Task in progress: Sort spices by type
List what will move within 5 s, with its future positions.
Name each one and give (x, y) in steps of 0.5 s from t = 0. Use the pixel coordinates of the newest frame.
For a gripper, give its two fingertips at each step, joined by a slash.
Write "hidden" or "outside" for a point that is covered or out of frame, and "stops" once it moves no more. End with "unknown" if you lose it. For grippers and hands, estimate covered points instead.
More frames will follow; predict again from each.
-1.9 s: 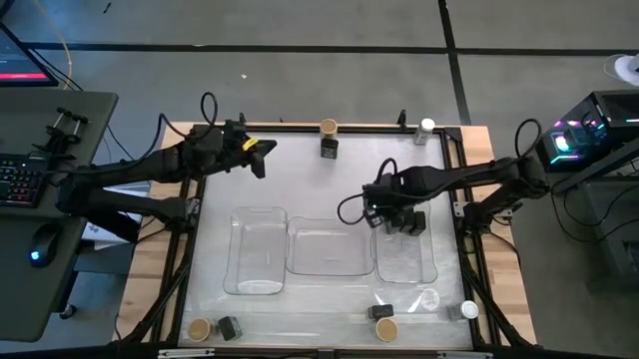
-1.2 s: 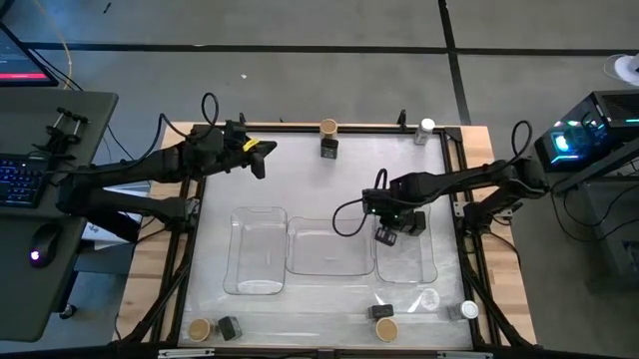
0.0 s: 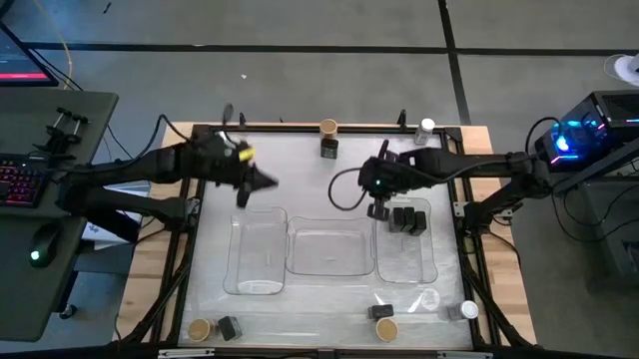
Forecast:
black spice box: (230, 328) hidden hidden hidden hidden hidden hidden hidden hidden hidden (333, 298)
robot's left gripper: (277, 189)/(277, 189) (243, 318)/(243, 318) (227, 333)/(227, 333) (227, 332)/(227, 332) (246, 316)/(246, 316) (294, 299)/(294, 299) (298, 289)/(298, 289) (292, 296)/(292, 296) (294, 294)/(294, 294) (318, 304)/(318, 304) (350, 299)/(350, 299)
robot's right gripper: (367, 188)/(367, 188) (360, 167)/(360, 167) (359, 162)/(359, 162) (359, 162)/(359, 162) (371, 159)/(371, 159) (385, 159)/(385, 159) (377, 171)/(377, 171) (362, 180)/(362, 180) (365, 183)/(365, 183) (367, 184)/(367, 184) (365, 190)/(365, 190)

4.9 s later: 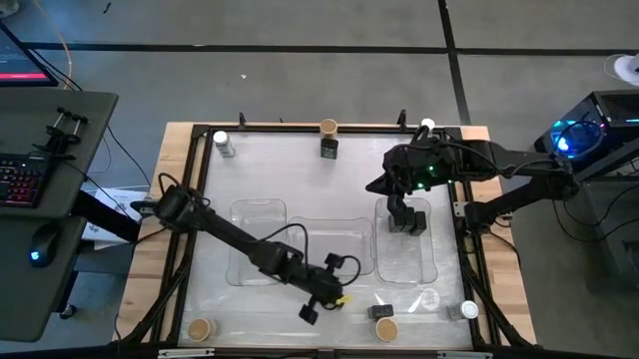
robot's left gripper: (344, 299)/(344, 299) (315, 261)/(315, 261) (265, 204)/(265, 204) (246, 196)/(246, 196) stops
robot's right gripper: (366, 189)/(366, 189) (355, 234)/(355, 233) (347, 312)/(344, 296) (331, 307)/(336, 289) (334, 303)/(341, 286) (332, 306)/(339, 289) (335, 309)/(341, 294) (332, 313)/(334, 305) (380, 253)/(386, 246) (415, 250)/(424, 248) (419, 238)/(428, 237)

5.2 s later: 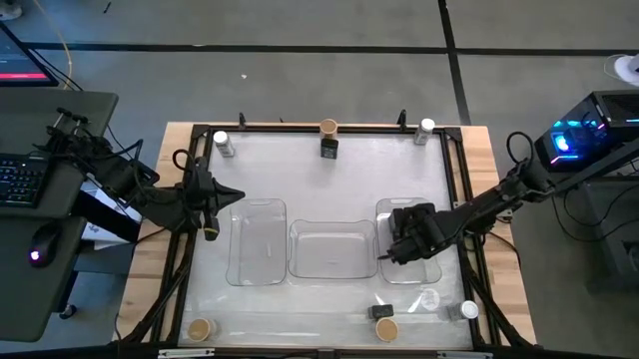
robot's left gripper: (245, 194)/(245, 194) (245, 194)/(245, 194) (245, 194)/(245, 194) (245, 194)/(245, 194) (245, 194)/(245, 194) (245, 194)/(245, 194) (246, 194)/(246, 194) (258, 208)/(258, 208) stops
robot's right gripper: (420, 235)/(428, 234) (416, 236)/(425, 235) (414, 236)/(428, 235) (416, 252)/(416, 252) (419, 255)/(419, 255) (417, 249)/(417, 249) (374, 252)/(374, 252) (373, 319)/(373, 319) (374, 313)/(374, 313) (380, 310)/(380, 310) (379, 310)/(379, 310)

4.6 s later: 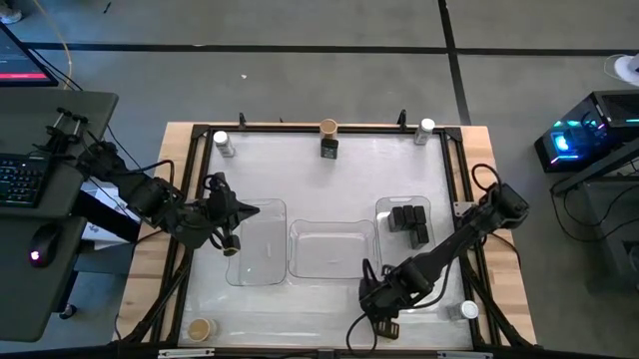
robot's right gripper: (381, 312)/(381, 312) (378, 308)/(378, 308) (374, 301)/(374, 301) (373, 312)/(373, 312) (368, 317)/(368, 301) (370, 323)/(368, 301) (374, 317)/(373, 298) (370, 309)/(370, 300) (376, 295)/(375, 284) (413, 229)/(421, 226) (402, 234)/(410, 233)

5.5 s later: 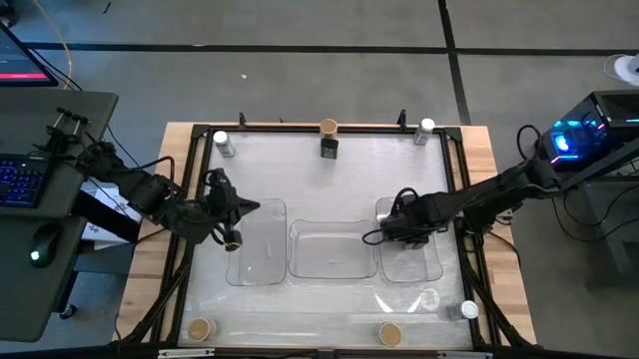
robot's left gripper: (260, 204)/(260, 204) (260, 203)/(260, 203) (260, 204)/(260, 204) (260, 204)/(260, 204) (261, 200)/(261, 200) (261, 200)/(261, 200) (263, 205)/(263, 205) (277, 167)/(277, 167) (309, 157)/(309, 157) (284, 120)/(284, 120) (285, 122)/(285, 122)
robot's right gripper: (402, 231)/(411, 230) (401, 230)/(414, 229) (400, 230)/(414, 228) (397, 232)/(398, 232) (401, 233)/(401, 233) (396, 232)/(396, 232) (353, 196)/(353, 196) (326, 151)/(333, 148) (323, 138)/(324, 137) (327, 138)/(327, 138) (330, 143)/(330, 143)

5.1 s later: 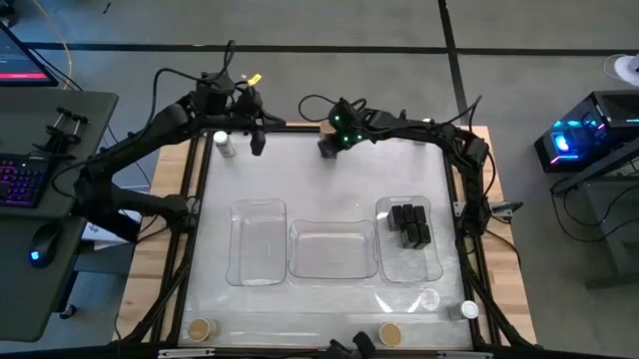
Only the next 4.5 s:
black spice box: (329, 149) (327, 163) (327, 164) (329, 178) (331, 183) (333, 188) (333, 188) (332, 188) (331, 187) hidden
robot's left gripper: (285, 123)/(285, 123) (284, 125)/(284, 125) (282, 125)/(282, 125) (280, 130)/(280, 130) (299, 150)/(299, 150) (321, 171)/(321, 171) (330, 167)/(330, 167) (332, 175)/(332, 175) stops
robot's right gripper: (329, 148)/(329, 148) (332, 173)/(332, 173) (329, 161)/(329, 161) (333, 184)/(333, 184) (342, 183)/(342, 183) (351, 198)/(351, 198) (343, 205)/(343, 205) (340, 202)/(340, 202) (338, 204)/(338, 204) (331, 192)/(331, 192)

